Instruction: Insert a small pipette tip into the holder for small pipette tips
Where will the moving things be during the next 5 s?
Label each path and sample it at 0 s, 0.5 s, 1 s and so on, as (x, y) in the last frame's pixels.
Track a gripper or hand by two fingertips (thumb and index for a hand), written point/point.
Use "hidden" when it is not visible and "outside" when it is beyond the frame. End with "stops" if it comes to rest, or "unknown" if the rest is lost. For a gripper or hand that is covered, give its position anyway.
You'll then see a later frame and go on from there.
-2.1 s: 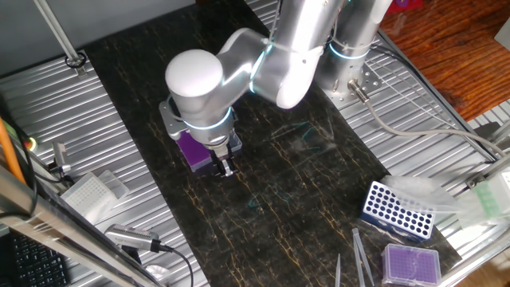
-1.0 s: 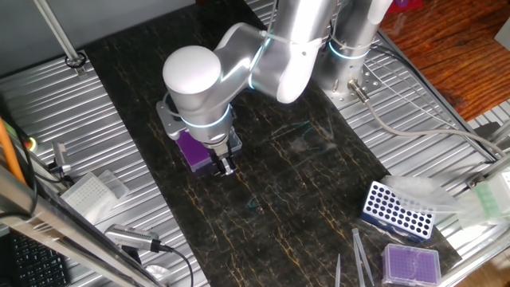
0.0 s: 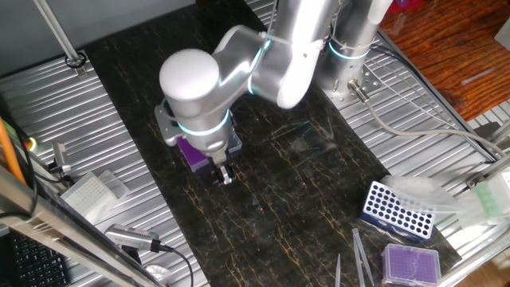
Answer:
small clear pipette tip: (218, 182) (221, 183) (222, 185) (221, 185) (221, 183) (221, 183) (221, 183) (222, 170) (220, 157) (215, 149) (211, 142)
clear plastic dropper: (478, 77) (478, 81) (476, 80) (472, 69) (472, 61) (474, 56) (476, 50) stops
human hand: outside outside (487, 73)/(482, 83) (491, 70)/(484, 77) (497, 69)/(491, 76) outside outside outside outside outside outside
gripper: (225, 177)/(225, 176) (228, 179)/(228, 178) (229, 179)/(228, 178) (229, 180)/(228, 179) (229, 180)/(228, 179) (229, 179)/(229, 178) (229, 180)/(228, 179) (230, 166)/(230, 165) (224, 152)/(224, 151) (219, 147)/(219, 146) (215, 139)/(215, 138)

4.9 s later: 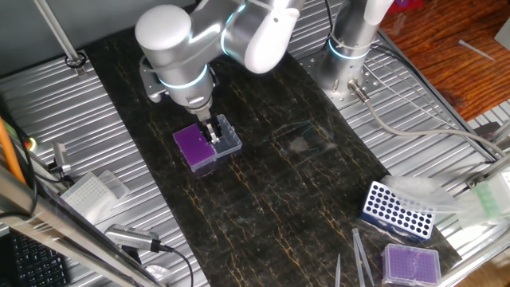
small clear pipette tip: (211, 143) (210, 134) (209, 128) (209, 123) (209, 122) (209, 123) (208, 124) (209, 125) (209, 125) (208, 126) hidden
gripper: (215, 139)/(215, 138) (212, 128)/(211, 127) (210, 123)/(210, 123) (210, 120)/(210, 120) (210, 123)/(209, 122) (210, 124)/(209, 124) (210, 125)/(209, 124) (209, 124)/(208, 124) (209, 124)/(208, 124) (206, 124)/(205, 124) (204, 124)/(202, 124)

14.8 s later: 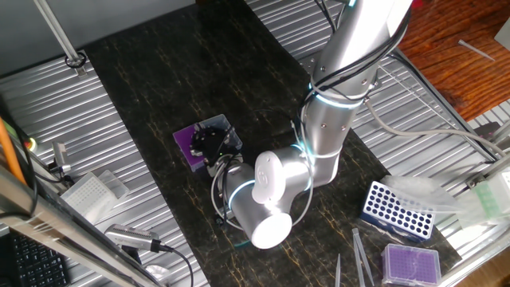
gripper: (197, 126)/(196, 127) (199, 126)/(194, 128) (198, 125)/(198, 125) (198, 122)/(198, 122) (199, 121)/(199, 121) (200, 120)/(200, 120) stops

